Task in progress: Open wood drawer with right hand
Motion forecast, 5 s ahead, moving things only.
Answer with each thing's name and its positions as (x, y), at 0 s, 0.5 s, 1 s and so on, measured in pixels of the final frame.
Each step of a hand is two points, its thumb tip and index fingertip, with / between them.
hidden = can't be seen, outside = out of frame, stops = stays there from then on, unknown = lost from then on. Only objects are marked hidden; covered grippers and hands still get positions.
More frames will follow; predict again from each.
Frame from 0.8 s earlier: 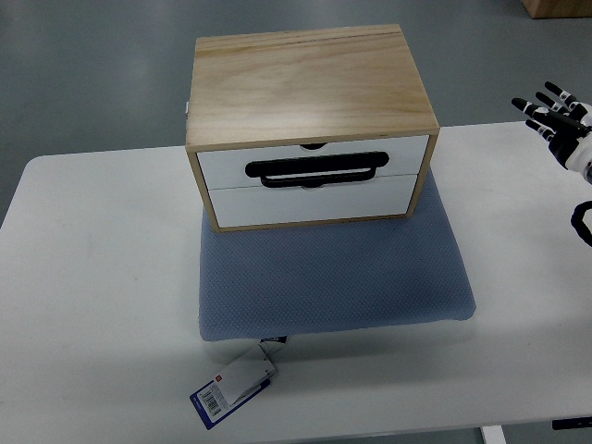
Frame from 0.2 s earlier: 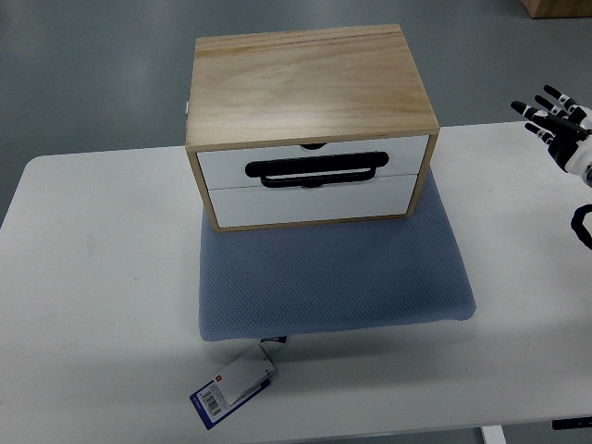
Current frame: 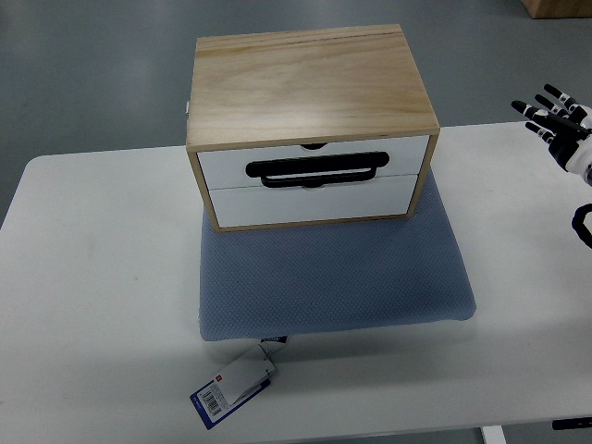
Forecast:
black and white robot hand: (513, 104)/(546, 86) (512, 96)/(545, 79) (512, 92)/(545, 74) (513, 92)/(546, 74) outside outside outside outside (431, 31)/(409, 0) (370, 138)/(352, 97) (334, 206)/(320, 160)

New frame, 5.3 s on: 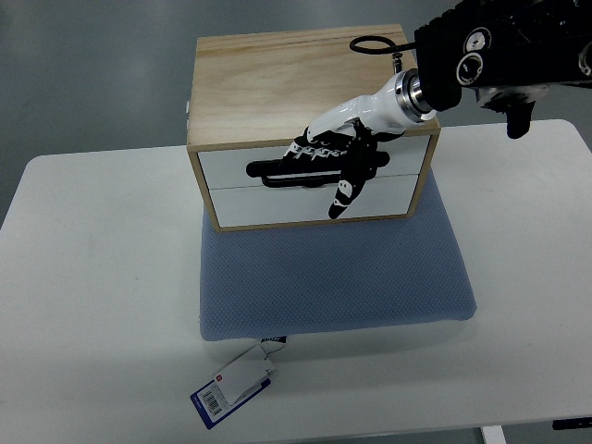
white-front wooden drawer with black handle: (314, 163) (314, 163) (314, 165) (316, 177) (318, 182) (319, 185) stops
black and white robot hand: (332, 216)/(319, 172) (335, 219)/(328, 173) (344, 227)/(340, 184) (354, 244)/(345, 203) (364, 253)/(351, 212) (377, 260)/(361, 220) (384, 237)/(363, 199) (396, 146)/(372, 111) (410, 60)/(387, 25) outside (476, 65)/(507, 31)

